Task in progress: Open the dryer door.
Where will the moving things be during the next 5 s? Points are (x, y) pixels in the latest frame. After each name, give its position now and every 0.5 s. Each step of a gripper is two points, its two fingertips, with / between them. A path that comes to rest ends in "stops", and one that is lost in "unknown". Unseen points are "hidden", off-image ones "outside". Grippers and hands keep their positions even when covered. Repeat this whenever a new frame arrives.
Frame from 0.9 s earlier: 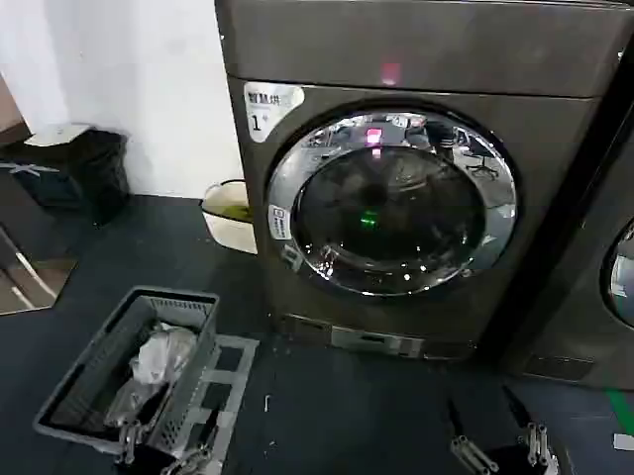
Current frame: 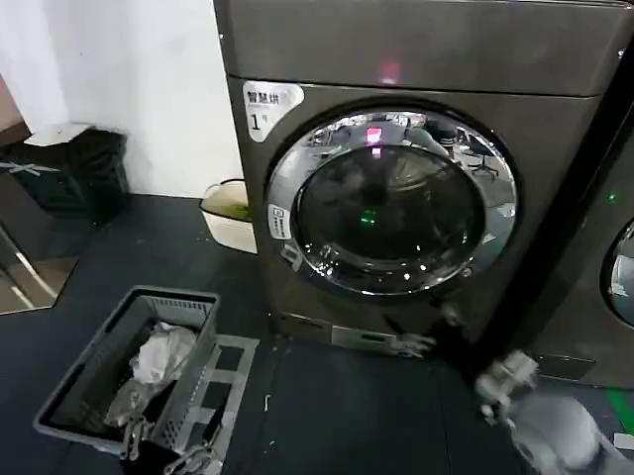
round glass dryer door with chrome rim: (391, 204) (391, 204) (391, 204) (390, 208) (386, 225) (391, 253) (419, 279) (469, 298) (520, 317) (560, 330) (594, 325)
robot's left gripper: (176, 395)/(223, 410) (168, 395)/(216, 408) (165, 393)/(212, 406) (153, 384)/(199, 395) (130, 355)/(172, 366) (161, 310)/(191, 327) (207, 287)/(229, 308) (307, 300)/(322, 329) (392, 323)/(403, 361) (480, 339)/(493, 384) (538, 314)/(561, 356)
robot's right gripper: (375, 315)/(404, 291) (309, 266)/(332, 240) (278, 253)/(300, 229) (256, 258)/(277, 232) (252, 304)/(267, 270) (290, 375)/(292, 329) (358, 451)/(349, 389) (504, 405)/(513, 357) outside outside outside

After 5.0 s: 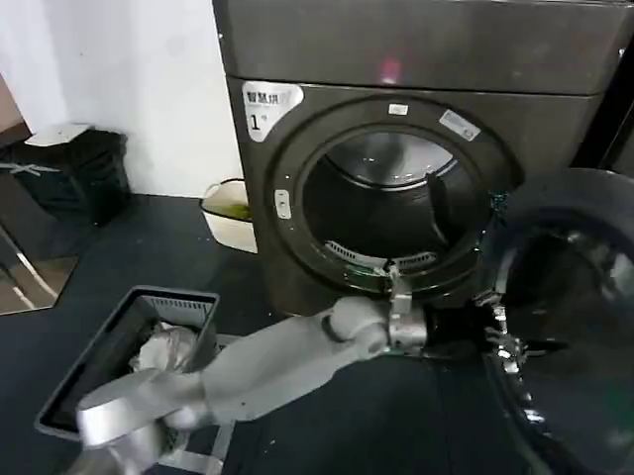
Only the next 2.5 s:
round glass dryer door with chrome rim: (594, 325) (616, 307) (615, 302) stops
robot's left gripper: (538, 314)/(561, 356) (548, 274)/(581, 309) (468, 233)/(499, 267) (341, 248)/(363, 277) (225, 295)/(238, 324) (157, 357)/(160, 392)

